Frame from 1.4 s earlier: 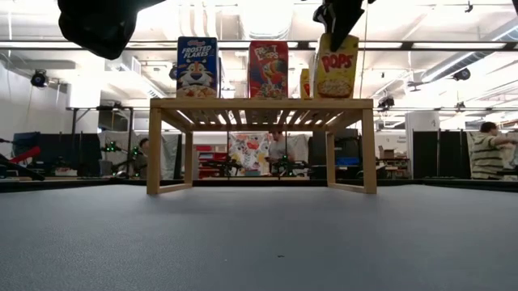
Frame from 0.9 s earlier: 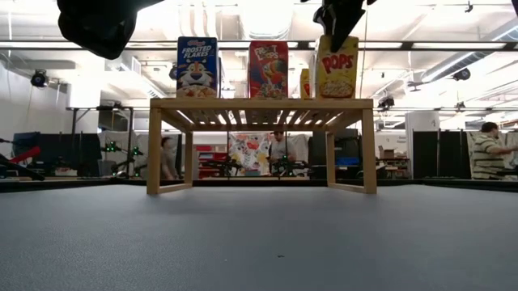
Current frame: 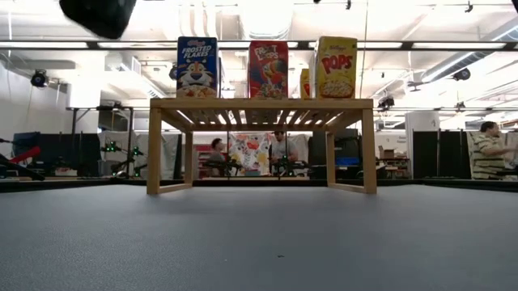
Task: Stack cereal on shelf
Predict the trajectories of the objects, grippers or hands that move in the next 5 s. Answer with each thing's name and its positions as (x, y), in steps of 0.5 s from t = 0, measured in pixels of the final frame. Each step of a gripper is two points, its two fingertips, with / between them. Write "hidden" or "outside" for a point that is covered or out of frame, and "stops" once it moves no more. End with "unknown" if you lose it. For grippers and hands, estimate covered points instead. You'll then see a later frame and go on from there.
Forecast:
robot's left gripper: outside outside outside (134, 23)/(122, 1) (124, 37)/(111, 21) (126, 68)/(119, 57) (124, 68)/(121, 66) stops
robot's right gripper: (315, 1)/(313, 7) outside outside outside (410, 19)/(397, 25) (401, 27)/(399, 29) (390, 49)/(390, 49) (389, 54)/(389, 54) (389, 60)/(389, 60) stops

